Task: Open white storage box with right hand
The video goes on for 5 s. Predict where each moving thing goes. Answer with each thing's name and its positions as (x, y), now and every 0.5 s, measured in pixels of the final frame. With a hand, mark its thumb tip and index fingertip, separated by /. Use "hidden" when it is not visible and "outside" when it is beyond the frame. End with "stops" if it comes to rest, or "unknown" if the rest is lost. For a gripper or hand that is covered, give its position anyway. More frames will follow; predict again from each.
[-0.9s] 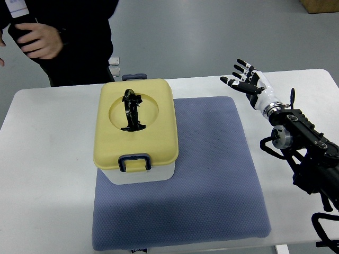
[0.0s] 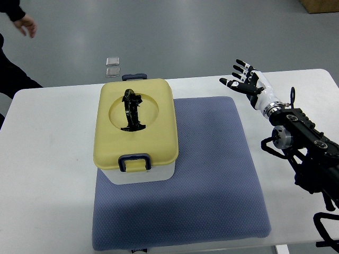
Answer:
white and black robot hand: (220, 80)/(237, 61) (221, 75)/(238, 54) (218, 57)/(233, 28) (176, 38)/(183, 5) (135, 69)/(101, 28) (134, 90)/(82, 63) (138, 97)/(85, 78) (144, 99)/(93, 82) (148, 110)/(98, 97) (143, 116)/(99, 108) (145, 116)/(104, 113)

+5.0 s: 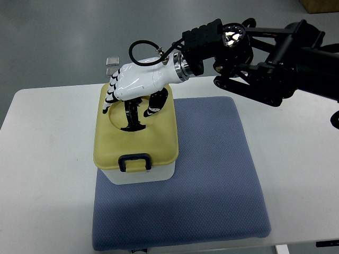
yellow box lid with black handle: (136, 124) (136, 124) (136, 124) (129, 111) (122, 98) (130, 81) (189, 59) (222, 76) (238, 94) (235, 111) (234, 115)
white and black robot hand: (145, 116)/(104, 113) (144, 111)/(109, 111) (139, 114)/(112, 116) (137, 94)/(115, 96) (134, 75)/(117, 76) (145, 54)/(132, 54) (202, 38)/(190, 35) (236, 61)/(225, 55) (250, 82)/(239, 76) (242, 100)/(233, 94) (238, 92)/(231, 71)

